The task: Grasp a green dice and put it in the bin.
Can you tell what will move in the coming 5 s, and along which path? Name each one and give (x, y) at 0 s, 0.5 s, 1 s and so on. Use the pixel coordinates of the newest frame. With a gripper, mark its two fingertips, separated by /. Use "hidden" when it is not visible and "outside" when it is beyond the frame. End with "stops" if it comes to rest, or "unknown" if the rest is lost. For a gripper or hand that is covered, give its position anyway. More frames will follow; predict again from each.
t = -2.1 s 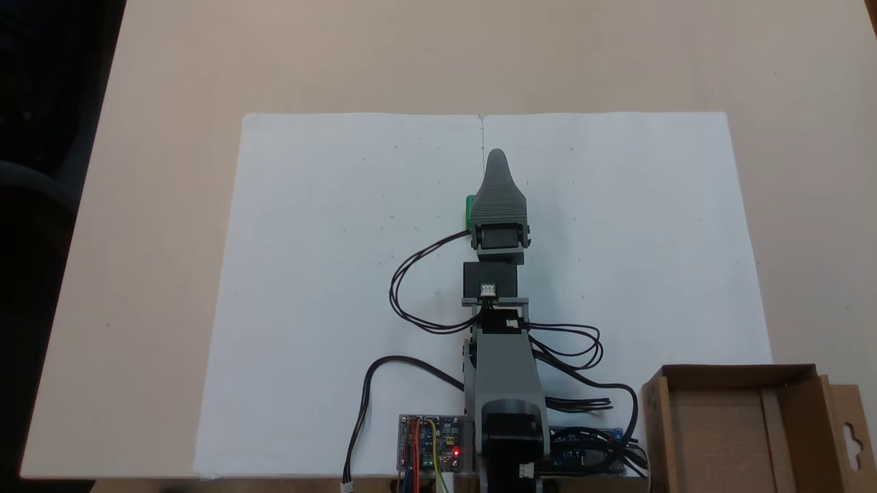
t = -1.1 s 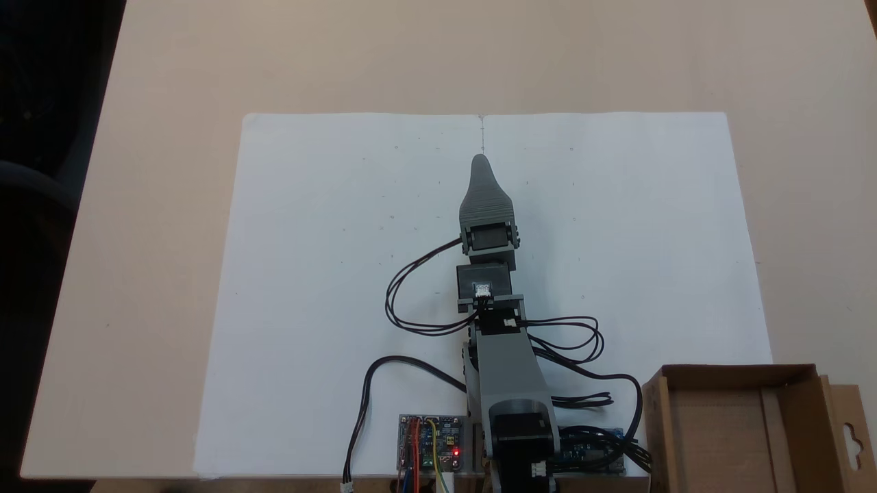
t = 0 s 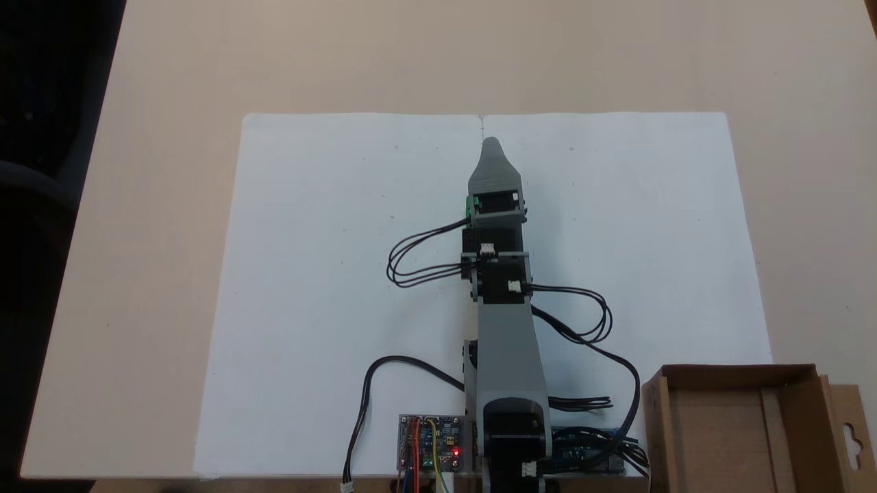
gripper: (493, 134)/(494, 169) (493, 144)/(494, 189) (495, 175)/(494, 221) (496, 173)/(491, 215) (483, 186)/(479, 226) (485, 179)/(480, 218) (484, 186)/(480, 222) (486, 188)/(481, 223) (487, 191)/(480, 225) (486, 194)/(480, 223) (484, 205)/(480, 224)

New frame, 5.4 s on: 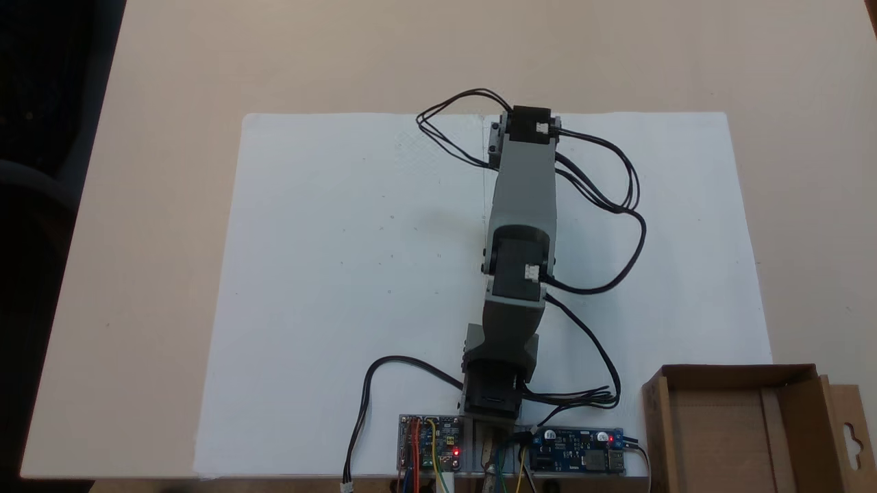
gripper: (524, 175)/(516, 195) (663, 145)/(644, 163) (797, 245)/(768, 256) (829, 386)/(796, 385) (819, 433)/(786, 431) (842, 433)/(783, 430) outside/(836, 295) (712, 22)/(674, 72) (520, 38)/(508, 90) (509, 132)/(500, 173) (501, 176)/(495, 211)

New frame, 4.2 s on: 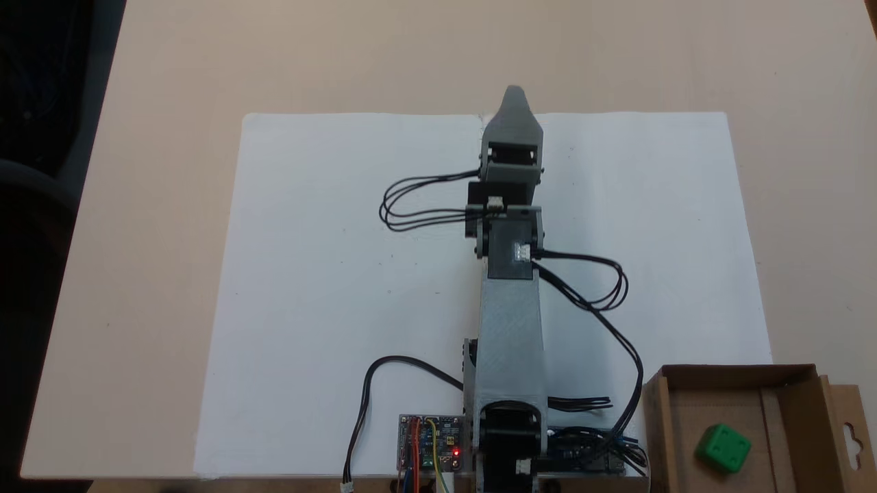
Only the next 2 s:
gripper: (516, 84)/(505, 130) (502, 153)/(496, 192) (501, 173)/(496, 205) (506, 159)/(500, 182) (510, 158)/(503, 172)

